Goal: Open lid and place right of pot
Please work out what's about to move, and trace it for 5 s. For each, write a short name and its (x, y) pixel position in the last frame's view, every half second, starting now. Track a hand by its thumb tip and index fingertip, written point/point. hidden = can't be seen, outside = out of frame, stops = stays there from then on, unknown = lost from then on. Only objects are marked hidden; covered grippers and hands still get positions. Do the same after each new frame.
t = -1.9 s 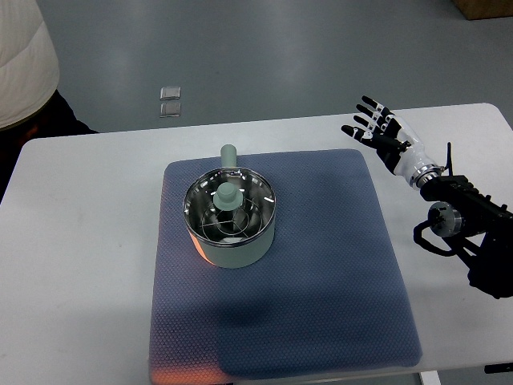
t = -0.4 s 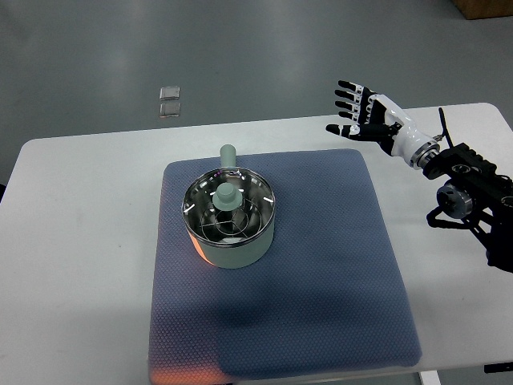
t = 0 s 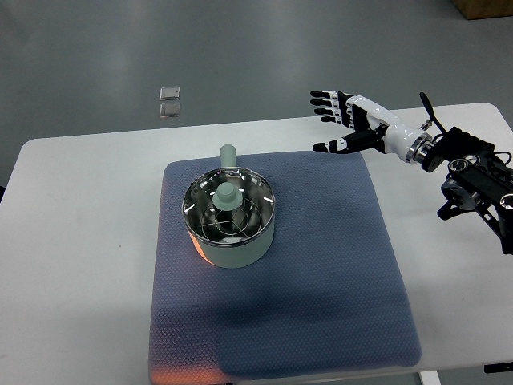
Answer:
white and black robot hand: (313, 148)/(311, 93) (309, 158)/(285, 99) (295, 156)/(245, 103) (280, 168)/(227, 129) (264, 180)/(208, 155) (248, 192)/(190, 180) (249, 196)/(198, 188) (241, 200)/(196, 194) (245, 197)/(203, 193) (244, 197)/(209, 197) (244, 197)/(210, 196)

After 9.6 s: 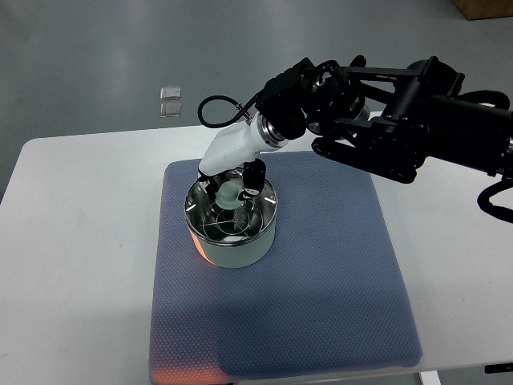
glass lid with green knob: (231, 205) (230, 205) (229, 205) (230, 203) (233, 188) (274, 159) (322, 158) (333, 196) (329, 205) stops
white and black robot hand: (240, 197)/(214, 198) (238, 195)/(215, 197) (237, 194)/(215, 195) (237, 190)/(216, 192) (242, 175)/(220, 177) (283, 146)/(261, 146) (332, 146)/(311, 142) (345, 184)/(321, 177) (356, 185)/(308, 160) (339, 138)/(294, 85) (320, 107)/(325, 55)

